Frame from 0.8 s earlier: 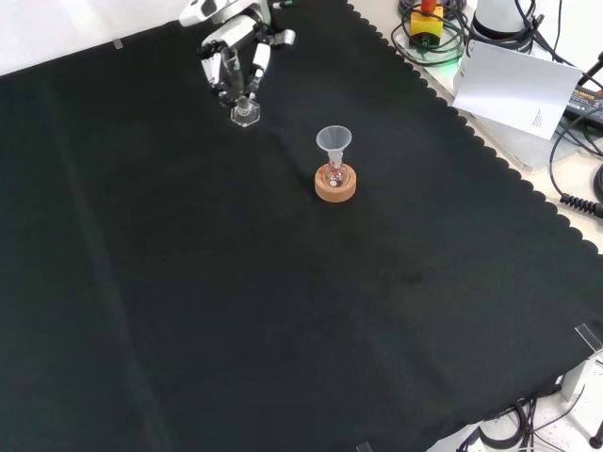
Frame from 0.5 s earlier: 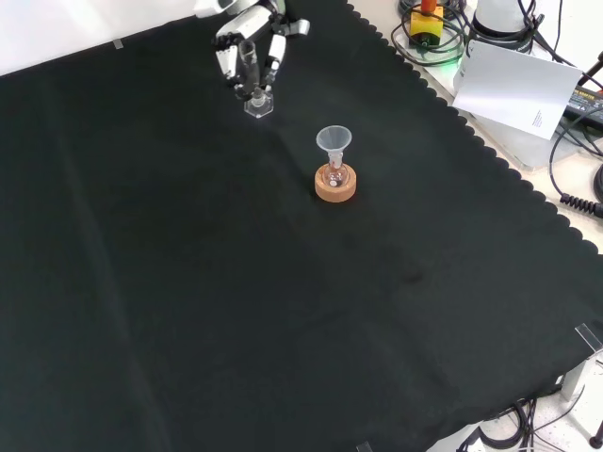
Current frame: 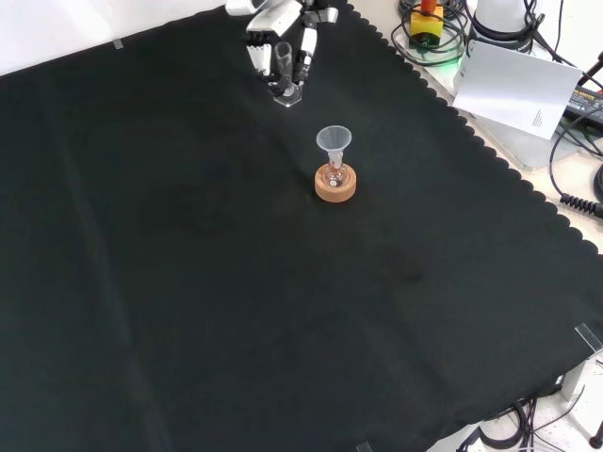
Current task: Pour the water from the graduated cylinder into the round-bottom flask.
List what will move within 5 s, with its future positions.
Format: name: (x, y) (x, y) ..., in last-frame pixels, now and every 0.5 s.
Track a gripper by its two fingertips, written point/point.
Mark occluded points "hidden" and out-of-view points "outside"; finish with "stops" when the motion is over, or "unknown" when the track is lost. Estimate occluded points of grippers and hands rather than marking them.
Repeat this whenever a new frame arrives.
clear graduated cylinder: (285, 73) (303, 82) (312, 87) (320, 91) (326, 94) (328, 96) (330, 97) (330, 96) stops
robot gripper: (276, 89)/(299, 83) (294, 98)/(316, 92) (305, 103)/(328, 95) (316, 108)/(339, 99) (321, 114)/(344, 103) (321, 116)/(344, 103) (321, 117)/(345, 103) (321, 115)/(345, 100) stops

